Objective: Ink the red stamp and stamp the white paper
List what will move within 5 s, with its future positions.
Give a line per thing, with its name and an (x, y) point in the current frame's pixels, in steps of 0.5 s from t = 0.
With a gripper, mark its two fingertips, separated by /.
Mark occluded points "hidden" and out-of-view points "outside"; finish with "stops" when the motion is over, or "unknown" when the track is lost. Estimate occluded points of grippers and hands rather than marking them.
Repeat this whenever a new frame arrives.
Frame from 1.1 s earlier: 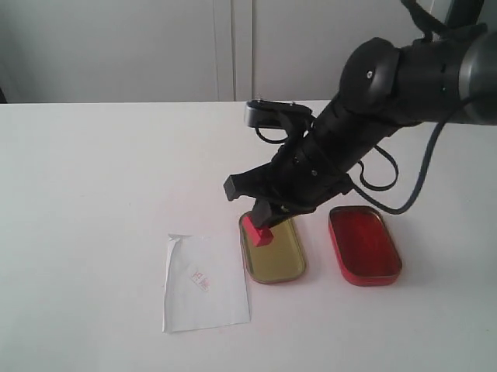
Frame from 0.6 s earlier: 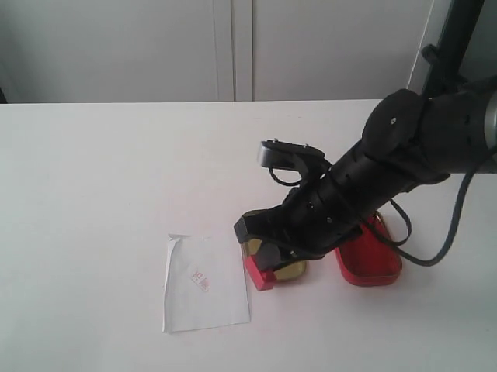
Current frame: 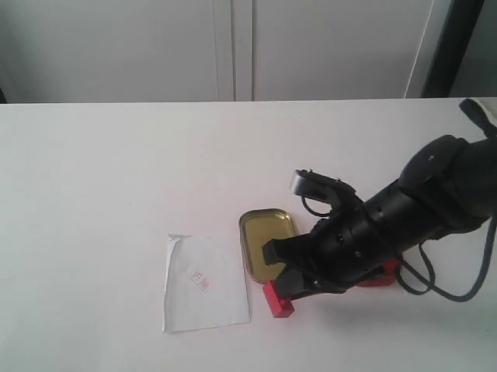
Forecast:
red stamp: (288, 298) (287, 305) (286, 300) (287, 302) (288, 305) (291, 306) stops
robot's right gripper: (271, 293)/(280, 294) (271, 298)/(279, 300) (269, 295)/(277, 297) (271, 298)/(279, 300) (266, 294)/(290, 301) (268, 287)/(297, 295) (288, 256)/(312, 258) (331, 233)/(331, 233) (403, 213)/(403, 213) (457, 190)/(458, 190) outside

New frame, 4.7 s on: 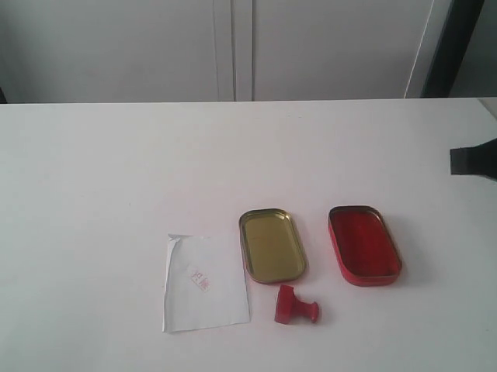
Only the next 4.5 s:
robot's right gripper: (480, 167)/(480, 167) outside outside outside outside outside outside outside outside outside

